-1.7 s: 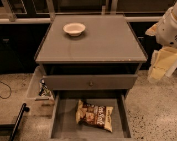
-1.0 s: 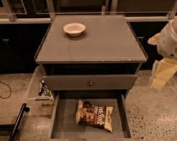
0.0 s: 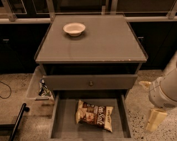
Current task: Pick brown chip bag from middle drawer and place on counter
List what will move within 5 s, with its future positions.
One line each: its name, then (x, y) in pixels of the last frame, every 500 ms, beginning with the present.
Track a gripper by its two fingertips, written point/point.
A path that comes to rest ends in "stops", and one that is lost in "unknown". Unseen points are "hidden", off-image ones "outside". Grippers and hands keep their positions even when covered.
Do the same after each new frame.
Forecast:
robot gripper: (139, 83)/(147, 132) (136, 85)/(143, 131) (132, 88)/(135, 129) (126, 90)/(126, 127) (125, 93)/(122, 127) (126, 96)/(122, 127) (127, 98)/(122, 128) (125, 99)/(120, 128) (117, 101)/(115, 130) (110, 104)/(110, 132) (107, 104)/(109, 133)

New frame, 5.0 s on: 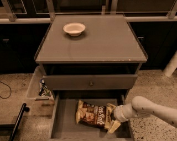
brown chip bag: (95, 115) (95, 115) (95, 115) (95, 115) (95, 115) (93, 115) (93, 114) (93, 114) (96, 112) (102, 109) (111, 105)
robot gripper: (107, 104)/(109, 133) (106, 103)/(106, 131) (103, 102)/(101, 129) (99, 101)/(97, 128) (97, 104)/(95, 126) (96, 107)/(94, 121) (96, 108)/(94, 119) (96, 108)/(94, 117) (100, 107)/(98, 116) (107, 104)/(106, 113) (117, 100)/(115, 109)

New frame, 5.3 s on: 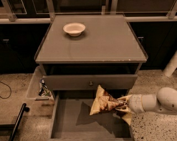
brown chip bag: (111, 105) (112, 101) (116, 89) (122, 75) (124, 64) (122, 57) (119, 49) (117, 41) (111, 33) (109, 34) (107, 36)
robot gripper: (117, 100)/(115, 109) (117, 96)/(116, 105) (121, 84)/(121, 94) (128, 70)/(127, 81) (132, 58)/(130, 71) (130, 49)/(128, 63) (128, 41)/(125, 55) (125, 34)/(122, 47) (121, 25)/(117, 38) (118, 27)/(114, 39) (115, 28)/(112, 40)

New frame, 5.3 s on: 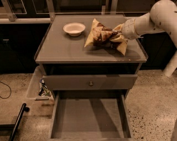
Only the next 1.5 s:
robot gripper: (113, 29)/(110, 40) (113, 29)/(110, 42) (112, 29)/(110, 45) (112, 29)/(110, 46)

